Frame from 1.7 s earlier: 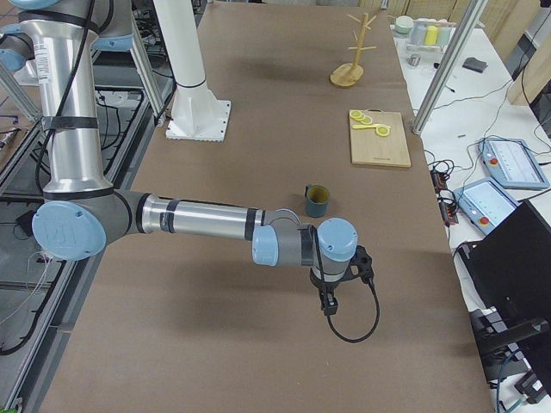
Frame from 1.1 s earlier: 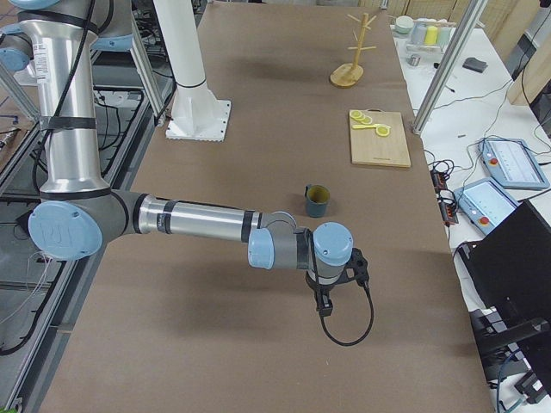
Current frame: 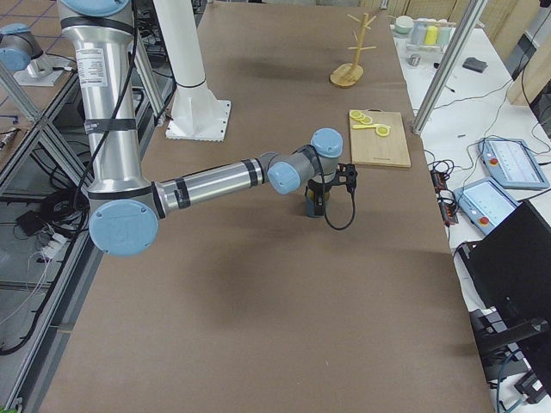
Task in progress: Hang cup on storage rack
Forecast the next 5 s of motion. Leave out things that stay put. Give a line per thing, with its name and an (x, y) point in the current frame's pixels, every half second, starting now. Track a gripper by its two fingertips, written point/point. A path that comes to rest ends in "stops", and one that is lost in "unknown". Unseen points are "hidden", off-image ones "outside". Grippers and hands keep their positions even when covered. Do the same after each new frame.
dark teal cup with yellow inside: (317, 201) (317, 201) (317, 201) (318, 196) (317, 169) (312, 137) (301, 125) (289, 113) (284, 111) (281, 112) (279, 113)
robot's left gripper: outside/(302, 2) outside/(302, 2) outside/(302, 2) outside/(302, 2) outside/(302, 2) outside/(304, 2) outside/(304, 2) outside/(305, 2) outside/(305, 2) outside/(306, 2) (311, 9)/(307, 11)
robot's right gripper: (316, 191)/(317, 214) (320, 189)/(320, 210) (320, 198)/(320, 213) (319, 205)/(319, 206) (322, 175)/(322, 176) (314, 135)/(314, 136) (300, 115)/(300, 116) (290, 113)/(290, 113) (284, 114)/(284, 115) (282, 112)/(283, 117) (288, 109)/(289, 116)

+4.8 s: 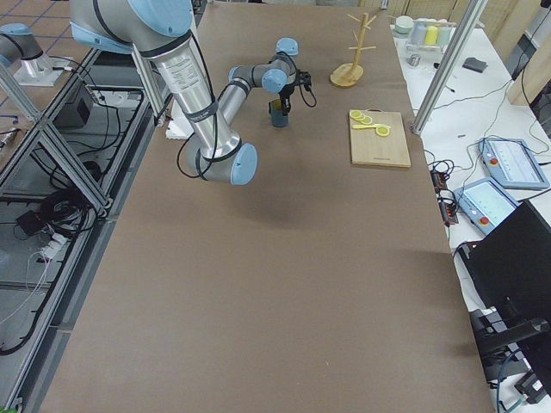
dark teal cup with yellow inside: (279, 113) (279, 113) (279, 113) (279, 113) (279, 113) (279, 113) (279, 113) (279, 113) (280, 113) (294, 103) (318, 87)
robot's left gripper: (309, 1)/(307, 4) (310, 21)/(304, 22) (305, 48)/(295, 49) (288, 72)/(277, 74) (271, 86)/(258, 89) (268, 101)/(255, 108) (275, 102)/(261, 110) (279, 105)/(267, 113) (277, 110)/(268, 116) (274, 112)/(271, 114) (290, 98)/(288, 99)
robot's right gripper: (283, 110)/(285, 116) (295, 112)/(296, 118) (312, 134)/(312, 142) (328, 175)/(329, 188) (329, 191)/(330, 206) (332, 196)/(333, 216) (334, 199)/(334, 223) (334, 199)/(335, 223) (335, 196)/(336, 220) stops

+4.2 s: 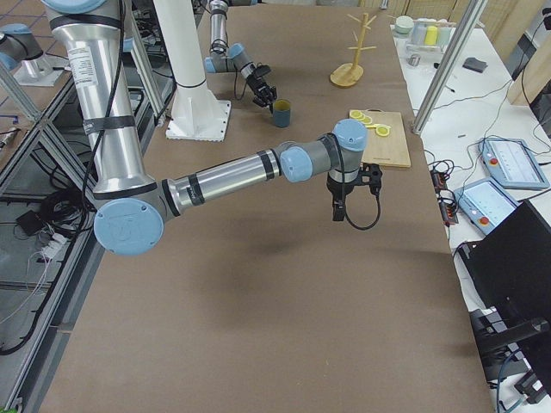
dark teal cup with yellow inside: (281, 113) (304, 96) (327, 80) (352, 60) (371, 43) (374, 37) (377, 33) (373, 32) (370, 32) (368, 34) (367, 35)
robot's left gripper: (275, 112)/(270, 115) (277, 108)/(274, 109) (305, 89)/(304, 89) (340, 63)/(342, 60) (361, 41)/(364, 37) (368, 33)/(371, 28) (365, 33)/(368, 29) (362, 32)/(364, 28) (359, 32)/(362, 28) (356, 35)/(361, 28) (338, 37)/(350, 20)
robot's right gripper: (335, 196)/(336, 220) (337, 196)/(338, 220) (338, 197)/(338, 222) (335, 208)/(336, 233) (335, 207)/(337, 233) (336, 206)/(337, 231) stops

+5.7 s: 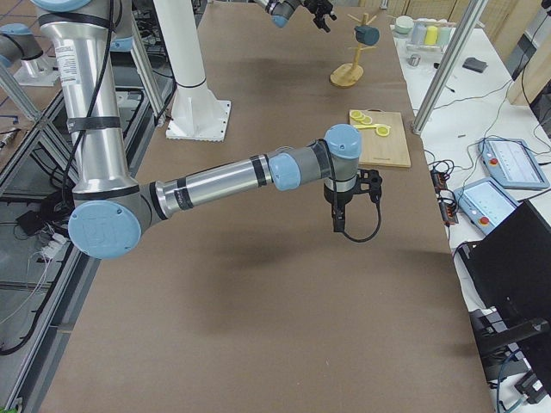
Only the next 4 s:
robot's left gripper: (325, 35)/(331, 24) (323, 20)/(323, 17) outside/(321, 3) outside outside outside/(301, 0) outside/(301, 6) stops
robot's right gripper: (335, 205)/(337, 230) (335, 206)/(337, 232) (336, 211)/(338, 236) (334, 215)/(337, 240) (329, 233)/(330, 260) (320, 254)/(321, 283) (313, 261)/(313, 290) (310, 264)/(310, 293) (314, 260)/(314, 290)

